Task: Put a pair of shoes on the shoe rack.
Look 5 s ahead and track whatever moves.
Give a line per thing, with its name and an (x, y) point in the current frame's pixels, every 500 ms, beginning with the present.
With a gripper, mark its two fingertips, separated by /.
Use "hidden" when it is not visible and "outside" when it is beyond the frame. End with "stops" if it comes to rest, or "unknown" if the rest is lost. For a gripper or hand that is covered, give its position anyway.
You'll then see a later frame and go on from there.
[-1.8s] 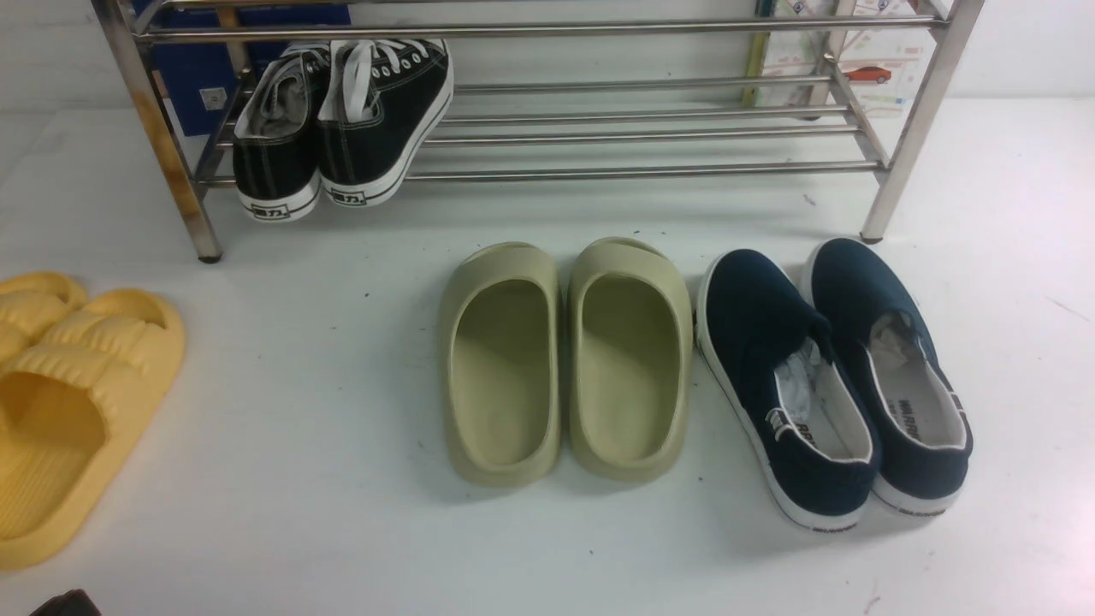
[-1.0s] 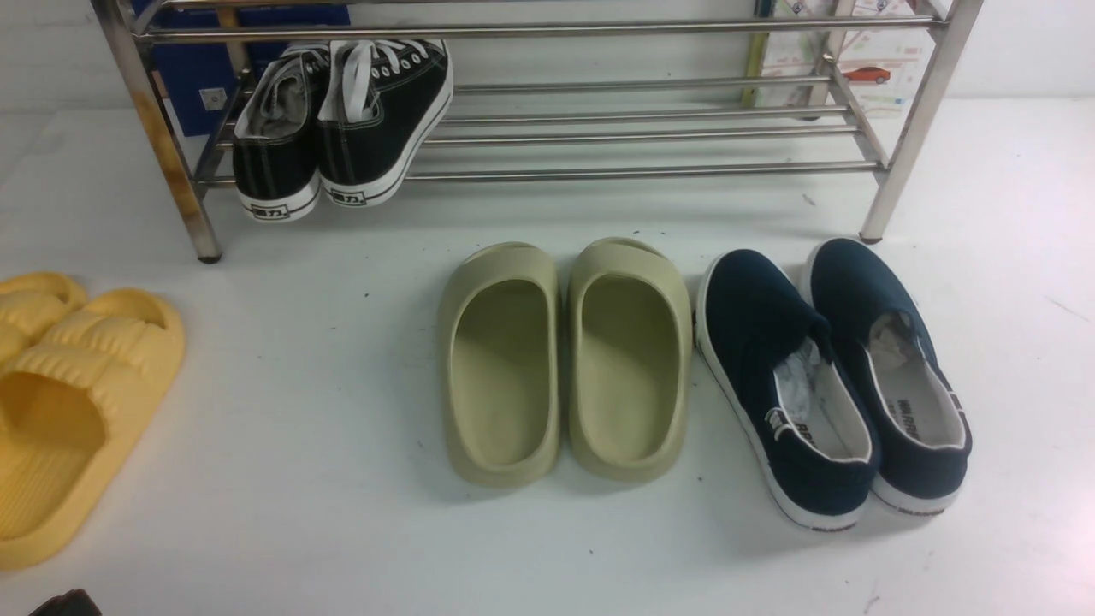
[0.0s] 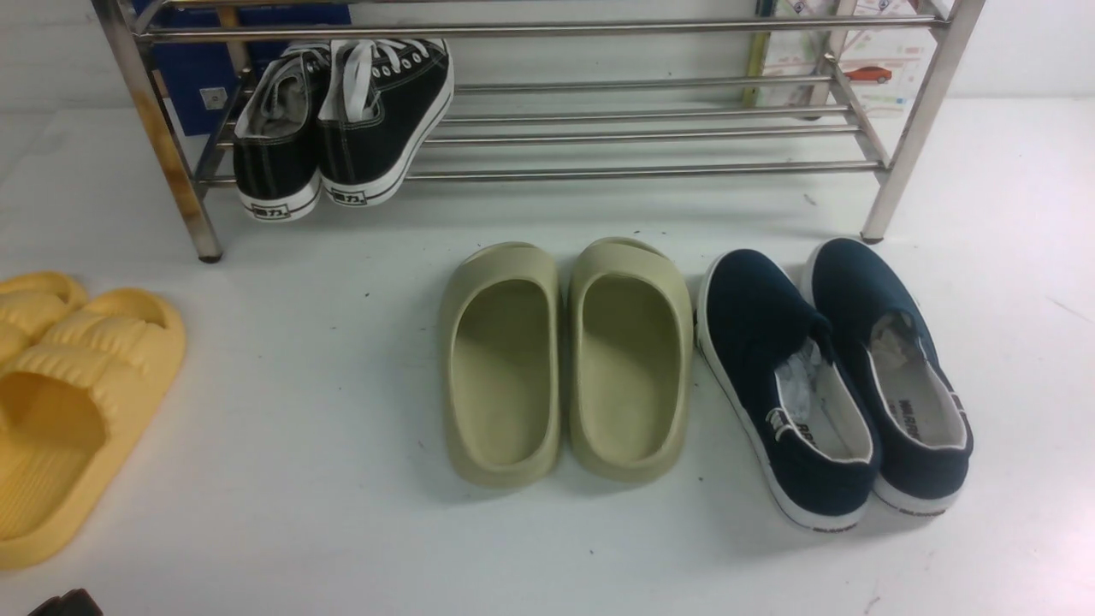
navy slip-on shoe: (787, 387) (787, 387) (787, 387) (779, 343) (768, 288) (753, 239) (733, 200) (731, 178) (701, 163) (705, 143) (701, 144)
robot's right gripper: outside (996, 435)/(996, 434) (811, 450)/(861, 415) (776, 502)/(817, 477) (762, 425)/(769, 421) (732, 297)/(739, 294) (720, 240)/(727, 236) (720, 234)/(726, 231) (682, 221)/(688, 217) (699, 189)/(705, 186) (688, 194)/(694, 190)

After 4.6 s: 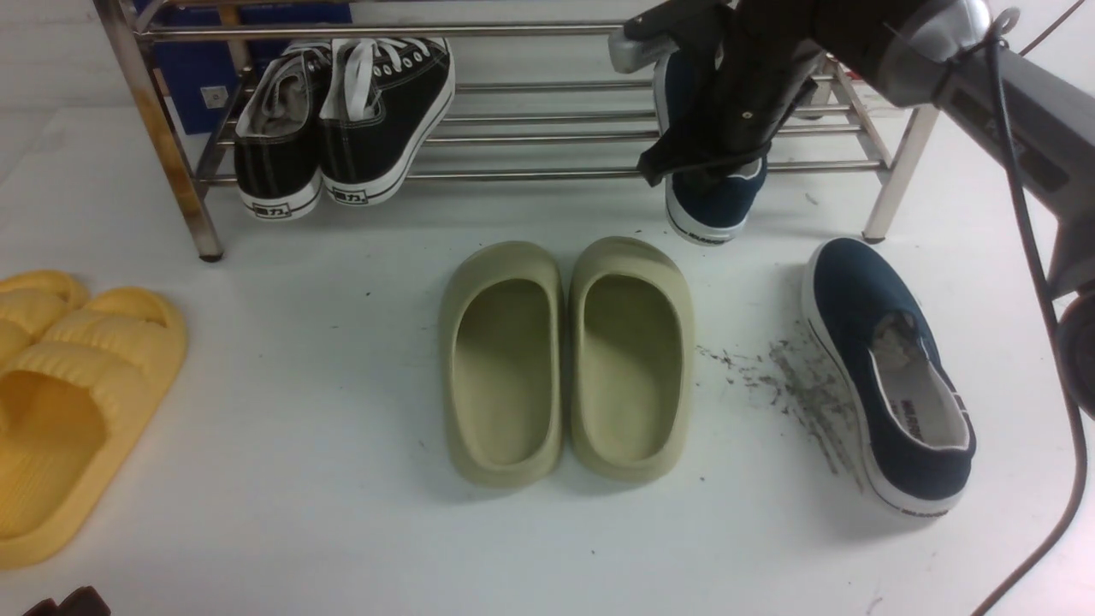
navy slip-on shoe: (708, 139) (699, 145) (689, 137) (684, 133) (684, 133) (683, 130) (681, 124) stops
robot's right gripper: (695, 185)/(701, 182) (686, 195)/(691, 192) (666, 170)/(696, 152) (674, 177)/(719, 151) (716, 158)/(724, 153) (705, 219)/(705, 219) (688, 200)/(688, 199) (696, 187)/(696, 186) (712, 203)/(747, 188) (847, 282)/(875, 268) (871, 456)/(930, 429)

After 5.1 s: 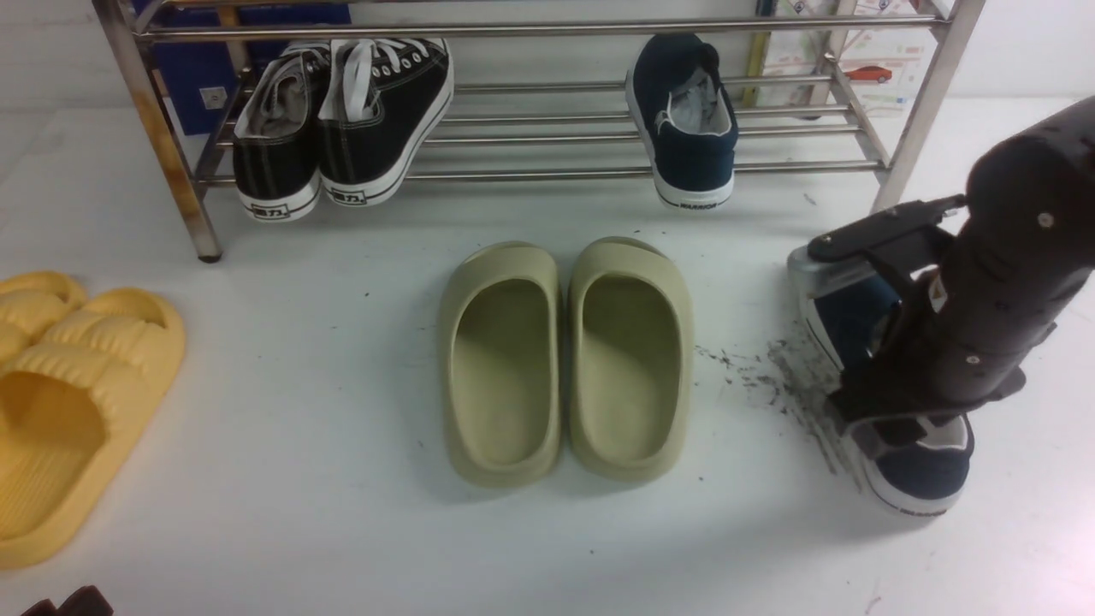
navy slip-on shoe: (888, 373) (883, 373) (886, 240) (856, 205) (826, 171) (796, 137) (785, 123) (782, 116) stops
robot's right gripper: (860, 449)/(922, 420) (864, 468)/(885, 457) (878, 320)/(884, 317) (844, 269)/(849, 266) (805, 226)/(810, 224) (778, 201)/(783, 198) (770, 198)/(774, 195) (761, 172)/(777, 163) (759, 148)/(811, 124) (829, 177)/(838, 172) (787, 211)/(787, 211)

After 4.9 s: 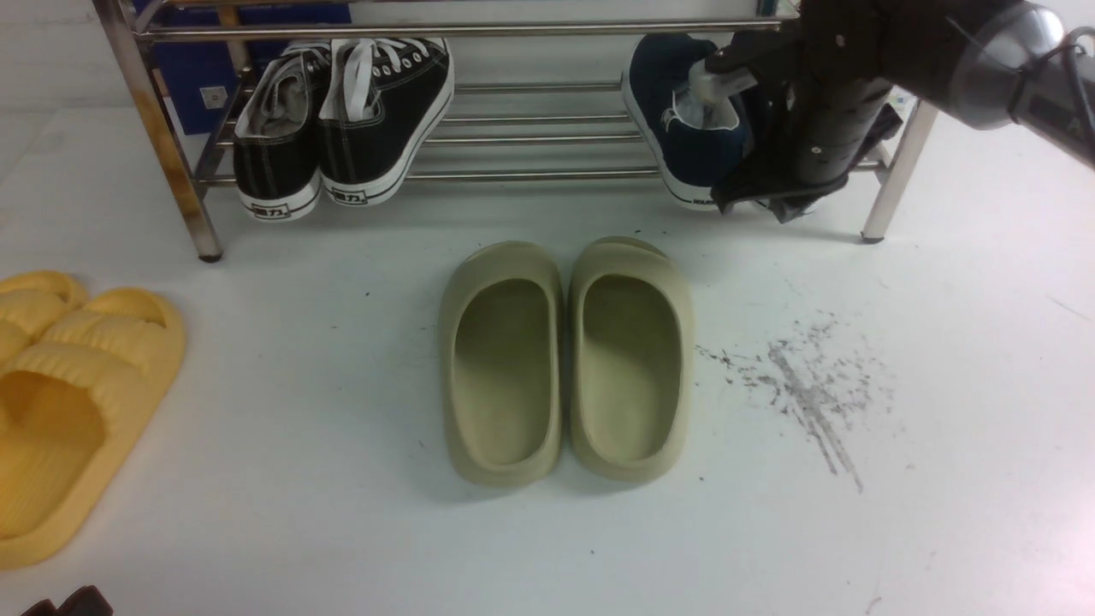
robot's right gripper: (779, 213)/(779, 213) (778, 188)/(778, 188) (801, 180)/(801, 179) (882, 115)/(883, 115) outside outside outside outside outside outside outside

